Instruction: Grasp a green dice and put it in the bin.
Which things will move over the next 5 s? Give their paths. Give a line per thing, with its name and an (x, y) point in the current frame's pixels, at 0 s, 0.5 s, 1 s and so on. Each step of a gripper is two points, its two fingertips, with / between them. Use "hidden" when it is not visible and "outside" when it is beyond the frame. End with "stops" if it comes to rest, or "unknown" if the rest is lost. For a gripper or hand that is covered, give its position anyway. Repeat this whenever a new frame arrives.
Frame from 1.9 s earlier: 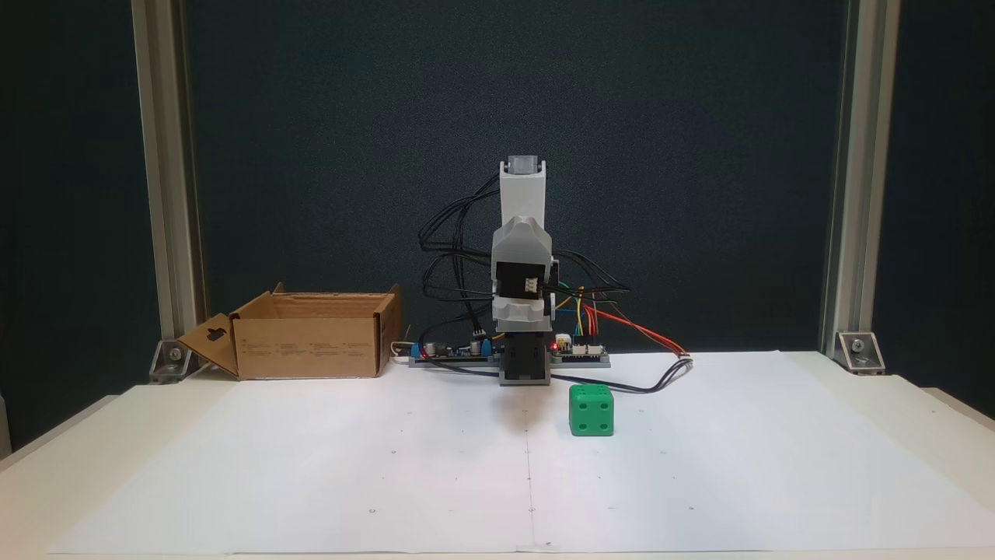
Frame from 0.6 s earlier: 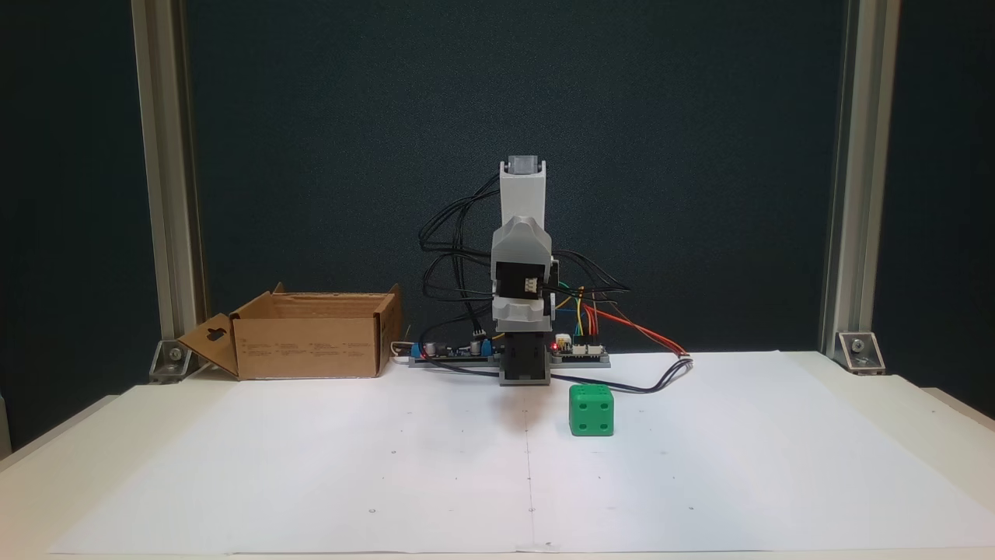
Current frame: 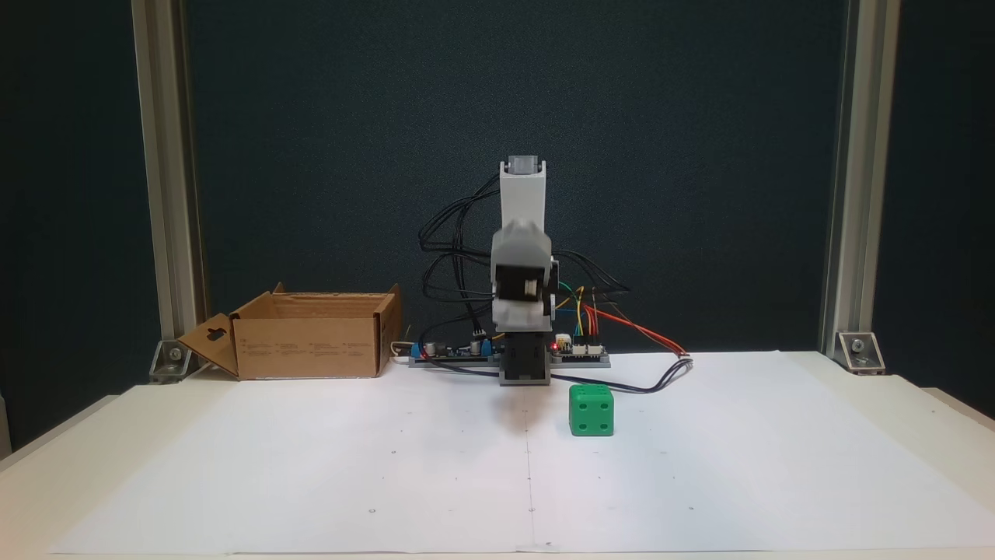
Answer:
gripper: (524, 223)/(524, 288) (525, 320)/(524, 369) (537, 296)/(540, 326) (578, 308)/(576, 312) (601, 327)/(596, 324) (600, 329)/(596, 325) (603, 334)/(598, 329) (603, 379)/(599, 369) (602, 388)/(597, 374) (603, 413)/(597, 394) (600, 437)/(595, 412)

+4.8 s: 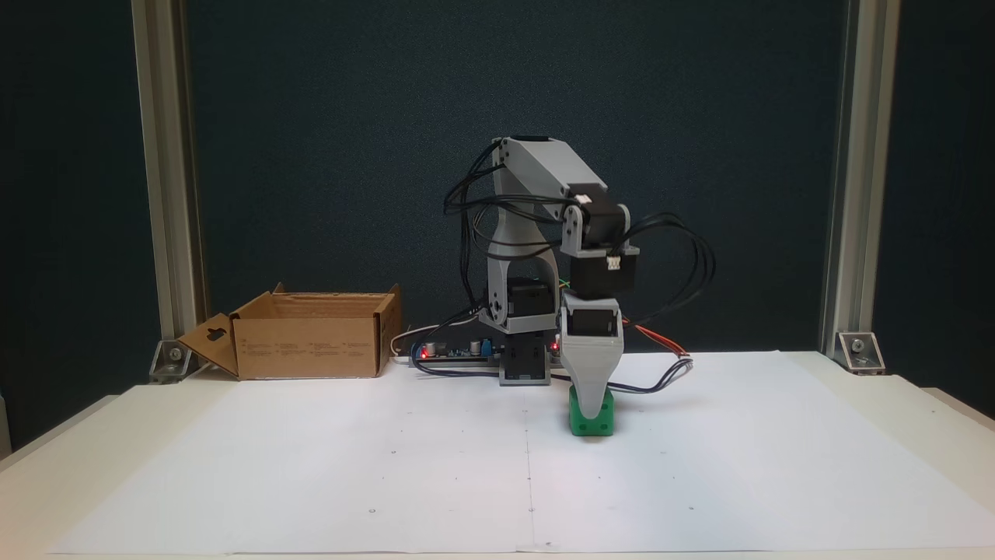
green dice: (591, 411) (591, 411) (591, 411) (591, 411) (586, 402) (564, 343) (518, 246) (398, 254) (345, 274) (326, 314) hidden
gripper: (601, 428)/(596, 405) (597, 443)/(594, 417) (600, 451)/(597, 425) (596, 454)/(595, 429) (595, 446)/(594, 434) (569, 381)/(575, 375) (521, 265)/(536, 269) (351, 265)/(378, 272) (314, 272)/(337, 279) (301, 314)/(323, 319) (261, 293)/(302, 308)

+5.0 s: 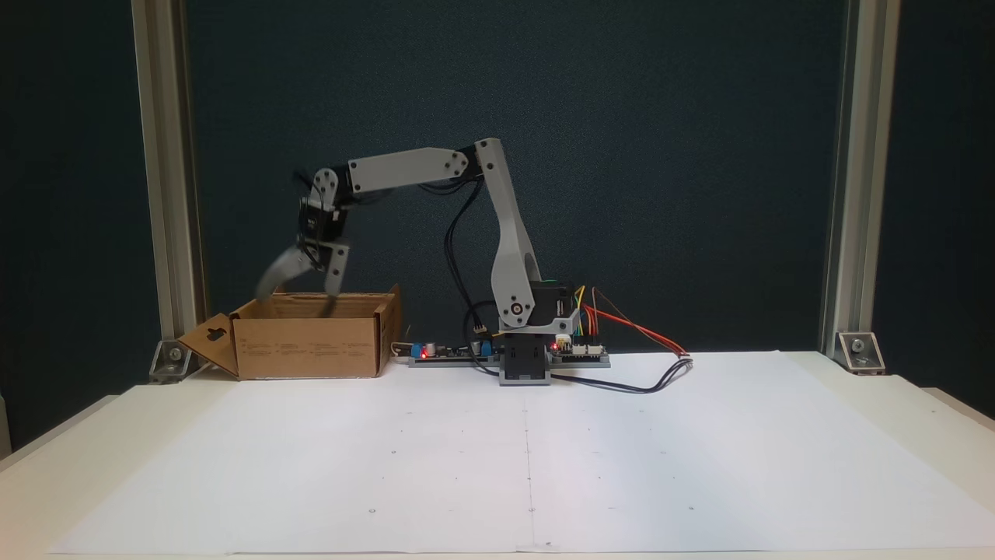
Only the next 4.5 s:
gripper: (261, 293)/(302, 308) (215, 151)/(253, 204) (474, 161)/(482, 226) (538, 130)/(536, 205) (529, 177)/(529, 252) (526, 145)/(526, 220) (526, 148)/(525, 220) (526, 205)/(526, 275) (526, 213)/(525, 281) (526, 214)/(525, 282)

